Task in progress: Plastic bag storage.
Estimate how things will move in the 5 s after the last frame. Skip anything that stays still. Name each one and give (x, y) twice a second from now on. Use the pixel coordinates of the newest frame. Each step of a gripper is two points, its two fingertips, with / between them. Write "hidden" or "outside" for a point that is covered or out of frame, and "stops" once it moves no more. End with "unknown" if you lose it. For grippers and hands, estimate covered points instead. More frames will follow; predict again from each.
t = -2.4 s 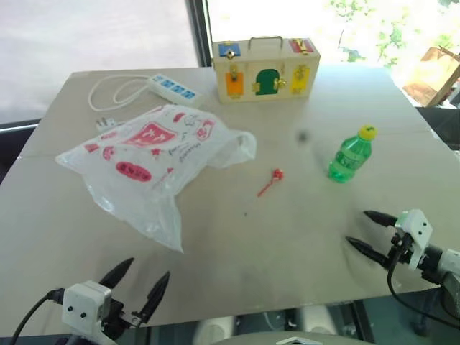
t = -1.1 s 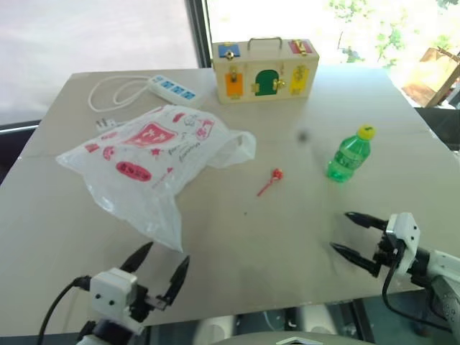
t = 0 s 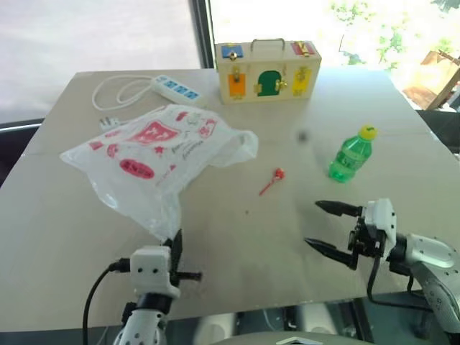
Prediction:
white plastic bag with red print: (155, 162) (151, 156) (147, 152) (149, 153) (148, 158) (150, 155) (151, 152) (148, 156) (147, 156) (151, 156) (153, 160)
red lollipop: (272, 180) (271, 180) (265, 180) (228, 168) (208, 160) (215, 166) (222, 172) (221, 173) (221, 174) (221, 176) (218, 181)
green bottle with yellow cap: (351, 155) (348, 154) (343, 152) (339, 150) (338, 149) (344, 150) (347, 150) (345, 148) (271, 154) (208, 166) (194, 162)
left gripper: (175, 232)/(180, 229) (170, 212)/(175, 210) (167, 195)/(170, 193) (188, 196)/(191, 195) (206, 199)/(209, 199) (180, 187)/(184, 188) (167, 180)/(170, 182) (166, 196)/(169, 198) (165, 200)/(168, 202) (179, 197)/(182, 198) (198, 204)/(201, 205)
right gripper: (303, 239)/(315, 203) (281, 201)/(295, 181) (266, 178)/(270, 174) (232, 164)/(235, 160) (200, 149)/(216, 139) (266, 115)/(290, 94) (328, 115)/(352, 93) (330, 142)/(348, 129) (252, 148)/(269, 138) (189, 158)/(205, 149) (176, 156)/(189, 146)

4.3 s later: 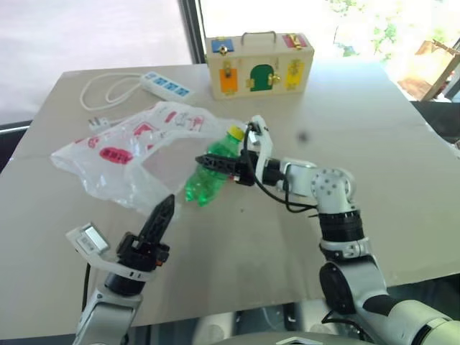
white plastic bag with red print: (150, 154) (152, 158) (153, 163) (147, 160) (142, 158) (143, 159) (147, 160) (147, 162) (146, 164) (151, 163) (151, 163)
red lollipop: (223, 175) (219, 179) (216, 184) (214, 185) (213, 186) (214, 186) (214, 186) (220, 179) (223, 155) (184, 176) (165, 188)
green bottle with yellow cap: (213, 167) (199, 164) (185, 160) (199, 166) (193, 167) (177, 164) (172, 163) (174, 163) (172, 164) (180, 163) (180, 163)
left gripper: (172, 194)/(175, 196) (190, 201)/(194, 202) (209, 208)/(213, 209) (172, 198)/(175, 199) (161, 196)/(164, 198) (165, 199)/(168, 201) (151, 203)/(154, 205) (147, 213)/(149, 214) (147, 216)/(150, 217) (154, 216)/(157, 217) (157, 216)/(160, 217)
right gripper: (195, 159)/(212, 149) (181, 157)/(196, 147) (168, 154)/(179, 145) (189, 161)/(202, 150) (193, 142)/(209, 127) (190, 146)/(207, 124) (203, 195)/(214, 172) (217, 183)/(222, 176) (224, 161)/(228, 150) (205, 173)/(215, 150) (225, 159)/(240, 137)

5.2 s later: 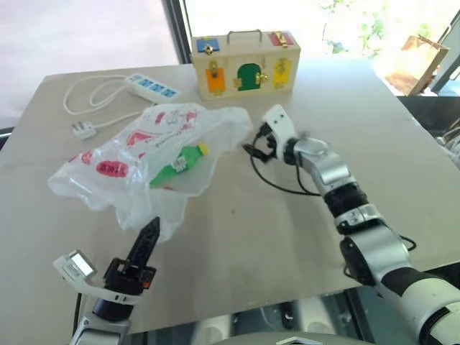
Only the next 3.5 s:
white plastic bag with red print: (147, 164) (146, 165) (155, 152) (179, 92) (218, 59) (224, 73) (234, 87) (242, 95)
green bottle with yellow cap: (177, 164) (176, 166) (183, 163) (200, 147) (245, 133) (264, 141) hidden hidden
left gripper: (157, 216)/(160, 218) (155, 219)/(158, 221) (152, 182)/(155, 183) (92, 30)/(97, 30) (91, 0)/(96, 0) (114, 37)/(123, 44) (129, 151)/(152, 158) (137, 229)/(168, 234)
right gripper: (242, 146)/(257, 129) (222, 128)/(231, 122) (250, 137)/(254, 133) (277, 47)/(281, 44) (327, 6)/(331, 5) (323, 33)/(327, 32) (322, 133)/(332, 122) (323, 203)/(338, 183)

